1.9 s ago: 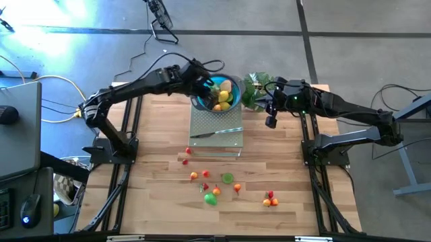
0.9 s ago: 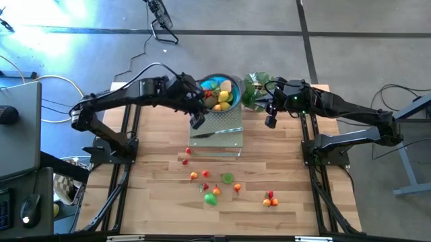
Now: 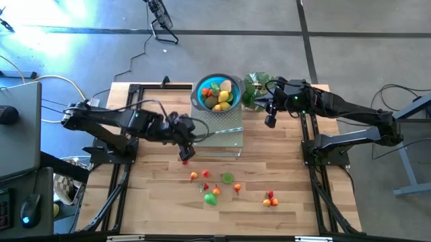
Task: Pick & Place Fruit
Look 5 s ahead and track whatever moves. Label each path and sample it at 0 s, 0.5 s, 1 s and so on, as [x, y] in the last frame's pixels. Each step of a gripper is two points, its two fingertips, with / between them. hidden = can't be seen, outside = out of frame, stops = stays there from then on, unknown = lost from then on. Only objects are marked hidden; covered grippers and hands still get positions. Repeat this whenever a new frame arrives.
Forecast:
robot's left gripper: [195, 136]/[196, 137] [194, 147]/[194, 147] [189, 161]/[189, 161] [186, 172]/[186, 172] [172, 165]/[179, 169] [167, 163]/[179, 165] [173, 168]/[181, 167] [174, 157]/[182, 156] [177, 153]/[185, 152] stops

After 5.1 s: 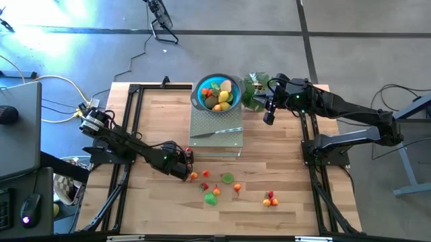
small dark red strawberry: hidden hidden hidden hidden hidden hidden [178, 144] [177, 129] [173, 143] [171, 147] [169, 151]
robot's left gripper: [177, 156]/[185, 156] [179, 157]/[184, 156] [182, 157]/[182, 157] [180, 156]/[180, 156] [177, 154]/[177, 154] [176, 150]/[176, 150] [179, 138]/[179, 138] [178, 117]/[178, 117] [182, 111]/[182, 111] [170, 131]/[170, 131] [164, 144]/[164, 144]
robot's right gripper: [254, 98]/[255, 96] [254, 98]/[255, 96] [254, 98]/[255, 96] [254, 98]/[255, 96] [253, 98]/[254, 95] [253, 98]/[254, 95] [253, 97]/[254, 95] [255, 85]/[256, 83] stops

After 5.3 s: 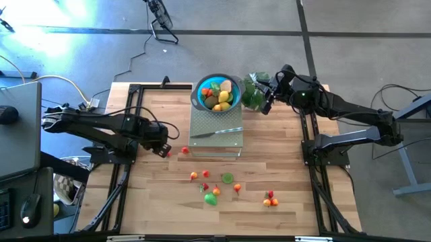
small dark red strawberry: [168, 154] [168, 154] [168, 154] hidden [168, 154] [168, 154] hidden hidden hidden hidden [195, 103]
robot's left gripper: [157, 147]/[162, 149] [155, 145]/[166, 151] [158, 147]/[170, 151] [158, 150]/[170, 153] [162, 152]/[173, 156] [163, 153]/[171, 156] [165, 155]/[169, 156] [163, 156]/[167, 158] [171, 150]/[175, 152] [185, 123]/[189, 126] [191, 101]/[196, 104]

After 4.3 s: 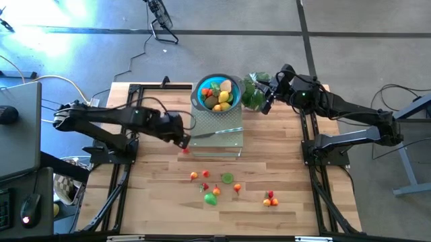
small dark red strawberry: hidden hidden [196, 100] [200, 89] [212, 84] hidden hidden [215, 102] stops
robot's left gripper: [179, 137]/[183, 140] [187, 104]/[191, 107] [194, 98]/[199, 101] [199, 88]/[204, 90] [212, 85]/[216, 87] [212, 92]/[217, 94] [208, 91]/[217, 95] [198, 100]/[206, 105] [203, 115]/[211, 122] [188, 124]/[192, 128] [184, 124]/[186, 127]

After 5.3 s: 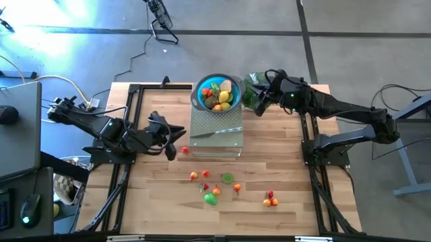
robot's left gripper: [185, 128]/[186, 130] [185, 133]/[187, 135] [184, 138]/[185, 141] [180, 139]/[181, 142] [181, 148]/[182, 151] [173, 148]/[174, 150] [172, 147]/[175, 152] [171, 145]/[177, 156] [177, 148]/[183, 160] [181, 149]/[187, 161] [182, 145]/[188, 157]
robot's right gripper: [250, 87]/[251, 86] [248, 93]/[249, 91] [250, 97]/[251, 95] stops

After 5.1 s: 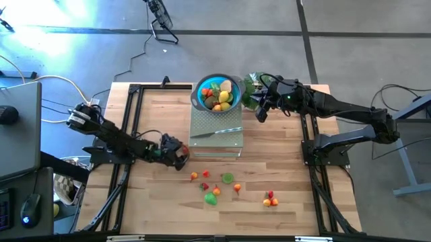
bright red strawberry: [185, 150] [185, 150] [185, 147] [184, 147] [184, 147] [184, 147] [183, 148] [179, 147] [175, 146] [165, 127] [173, 111]
robot's left gripper: [182, 144]/[189, 155] [183, 144]/[190, 155] [184, 146]/[188, 153] [185, 148]/[187, 152] [185, 148]/[187, 152] [185, 148]/[187, 152] [185, 148]/[188, 152] [184, 148]/[186, 152] [182, 151]/[182, 154] [172, 126]/[171, 129] [178, 110]/[180, 113]

